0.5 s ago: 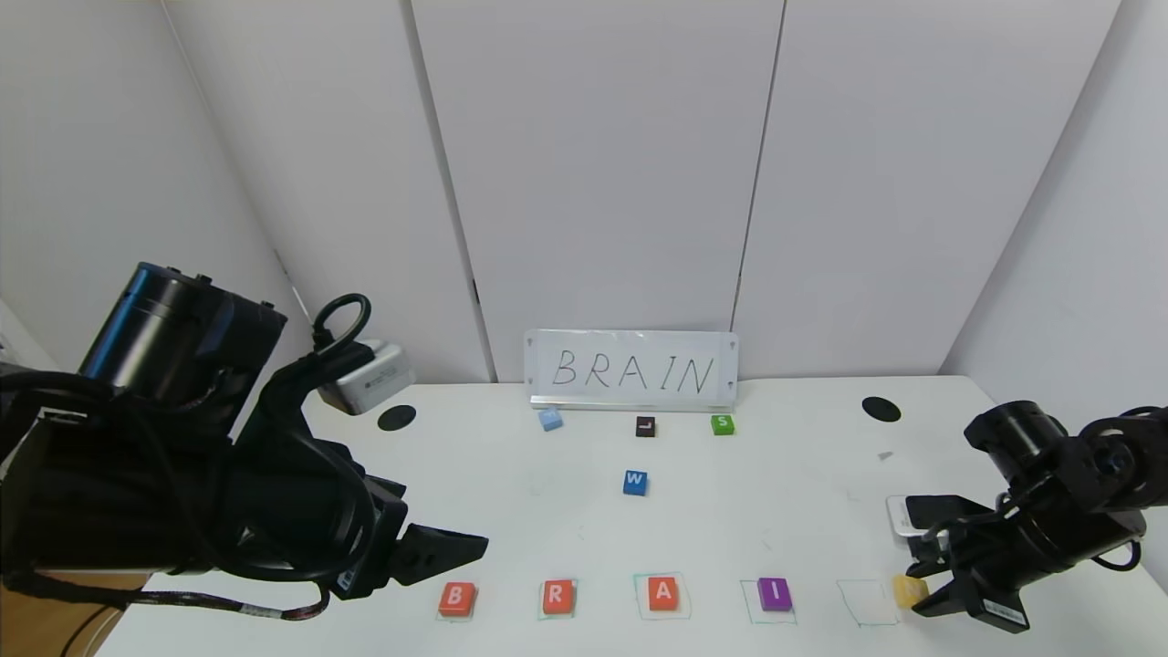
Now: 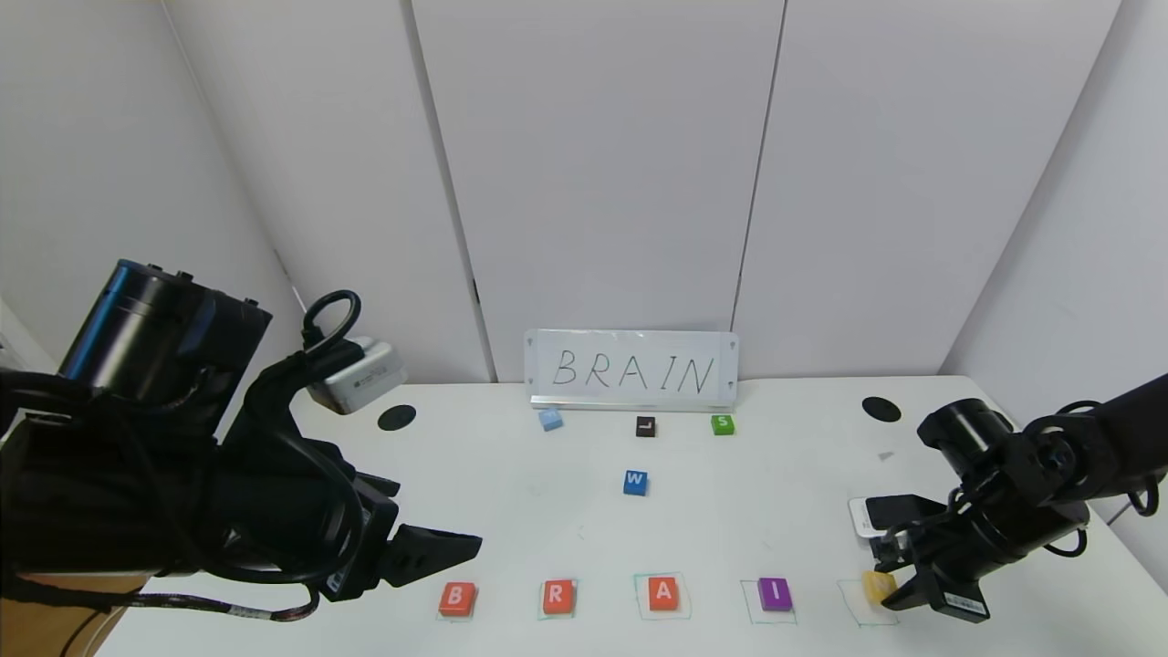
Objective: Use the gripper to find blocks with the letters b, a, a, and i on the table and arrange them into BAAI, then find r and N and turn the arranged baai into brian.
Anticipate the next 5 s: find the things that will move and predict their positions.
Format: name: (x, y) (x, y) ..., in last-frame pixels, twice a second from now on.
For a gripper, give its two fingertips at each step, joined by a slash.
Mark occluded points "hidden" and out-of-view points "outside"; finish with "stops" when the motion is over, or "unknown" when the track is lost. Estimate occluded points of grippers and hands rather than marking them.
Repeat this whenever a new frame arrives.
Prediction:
robot's left gripper: (392, 497)/(474, 548) (388, 496)/(469, 549) (384, 495)/(465, 549) (385, 497)/(465, 553) (386, 499)/(466, 555) (387, 500)/(467, 557) (386, 496)/(466, 553) (375, 483)/(459, 532) (268, 468)/(374, 490) (70, 476)/(213, 492) outside
robot's right gripper: (898, 612)/(890, 586) (881, 615)/(873, 589) (878, 614)/(868, 588) (883, 619)/(873, 592) (889, 627)/(878, 599) (899, 647)/(873, 580) (889, 627)/(879, 549) (864, 534)/(928, 516) (983, 457)/(1079, 458) outside outside

